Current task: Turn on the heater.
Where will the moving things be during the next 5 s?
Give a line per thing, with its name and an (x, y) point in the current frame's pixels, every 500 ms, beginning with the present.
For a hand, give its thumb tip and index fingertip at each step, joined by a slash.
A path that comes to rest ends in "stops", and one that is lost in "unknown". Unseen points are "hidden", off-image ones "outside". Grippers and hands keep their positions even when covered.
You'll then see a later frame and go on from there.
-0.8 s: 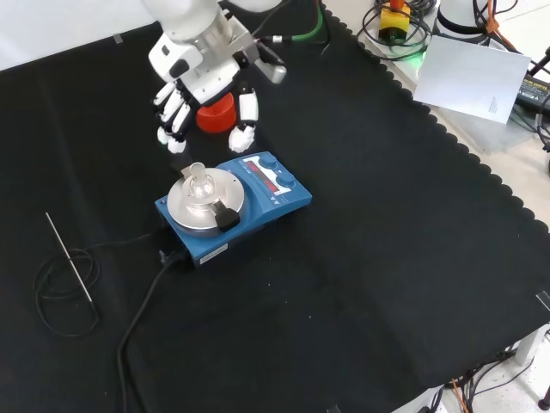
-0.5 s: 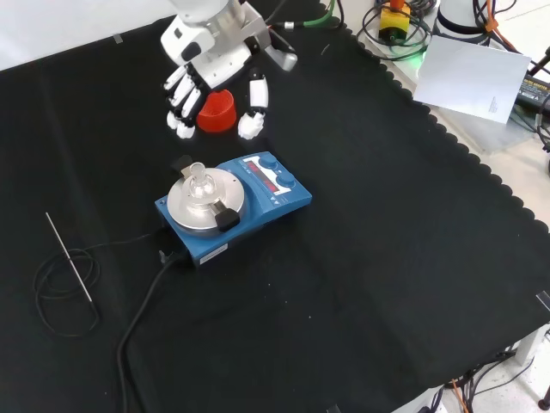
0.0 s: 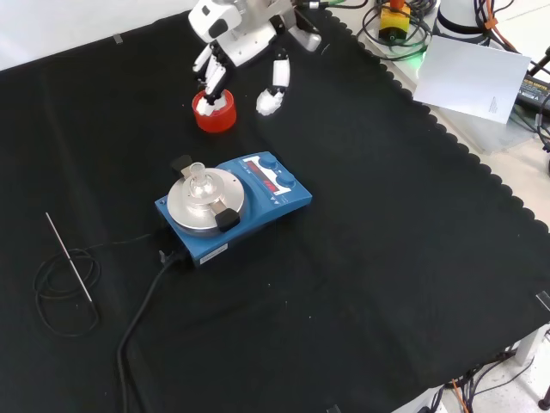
white five-fingered robot hand: (264, 109)/(204, 110) (290, 98)/(235, 107) (295, 95)/(239, 104) (304, 100)/(251, 115) (314, 107)/(267, 133) (321, 111)/(278, 143) (325, 115)/(284, 151) (330, 123)/(290, 161) (328, 129)/(290, 168) (326, 131)/(288, 171) (324, 130)/(287, 171)

